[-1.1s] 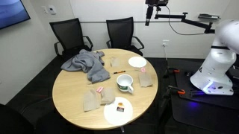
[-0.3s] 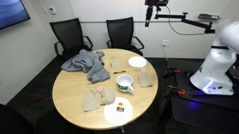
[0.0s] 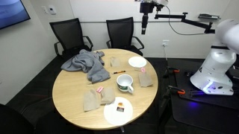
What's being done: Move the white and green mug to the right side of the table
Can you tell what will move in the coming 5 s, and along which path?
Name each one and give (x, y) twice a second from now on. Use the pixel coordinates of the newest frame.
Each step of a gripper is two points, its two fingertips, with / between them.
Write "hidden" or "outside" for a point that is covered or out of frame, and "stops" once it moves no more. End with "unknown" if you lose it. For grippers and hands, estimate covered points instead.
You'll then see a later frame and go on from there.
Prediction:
gripper: (143, 31)/(143, 34) (142, 42)/(140, 47) (142, 54)/(136, 60) (141, 64)/(133, 69) (138, 69)/(130, 73) (135, 72)/(127, 77) (134, 74)/(126, 79) (132, 77)/(127, 80) (128, 79)/(127, 79) (128, 77)/(127, 78) (129, 75)/(128, 76)

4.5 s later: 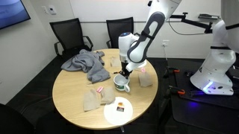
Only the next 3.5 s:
white and green mug: (122, 83) (124, 79) (126, 77) (128, 75) (129, 74) stops
gripper: (128, 78)/(127, 78) (129, 76)/(128, 76) (133, 73)/(132, 73) (138, 70)/(136, 70) (142, 66)/(135, 68) (145, 57)/(136, 61) (145, 49)/(137, 53) (146, 45)/(139, 50)

